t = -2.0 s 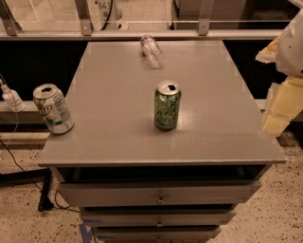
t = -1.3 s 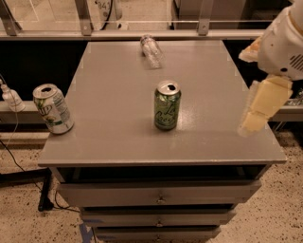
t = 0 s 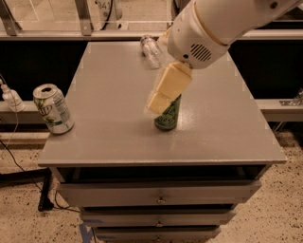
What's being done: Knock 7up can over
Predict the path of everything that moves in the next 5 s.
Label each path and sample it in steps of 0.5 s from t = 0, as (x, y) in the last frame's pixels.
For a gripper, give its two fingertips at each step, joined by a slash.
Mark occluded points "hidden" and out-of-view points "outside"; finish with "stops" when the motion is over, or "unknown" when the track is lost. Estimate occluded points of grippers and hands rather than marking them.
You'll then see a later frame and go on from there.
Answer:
white and green 7up can: (54, 109) (54, 109) (54, 109) (54, 109) (54, 109) (54, 109) (54, 109) (55, 108) (60, 103) (84, 89) (115, 69)
robot gripper with yellow fingers: (150, 114)/(159, 41) (116, 112)/(131, 43) (79, 109)/(98, 44) (56, 115)/(76, 53) (45, 123)/(64, 64) (41, 126)/(62, 68) (38, 128)/(60, 73) (42, 122)/(59, 81) (52, 110)/(62, 85) (76, 96)/(86, 72) (108, 76)/(116, 53)

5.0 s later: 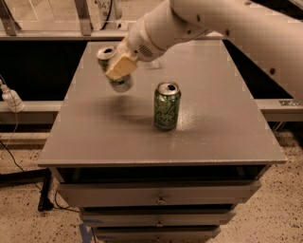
white and green 7up can: (115, 69) (137, 52) (144, 57) (150, 66) (149, 77) (145, 79) (140, 79) (140, 84) stops
robot gripper with yellow fingers: (108, 76)/(116, 53) (132, 61)/(137, 41) (142, 66)/(144, 47) (150, 76)/(148, 57) (150, 87)/(146, 68) (146, 91)/(141, 71) (141, 90)/(135, 70) (144, 97)/(126, 58) (145, 97)/(125, 52) (145, 94)/(129, 47) (149, 85)/(144, 37)

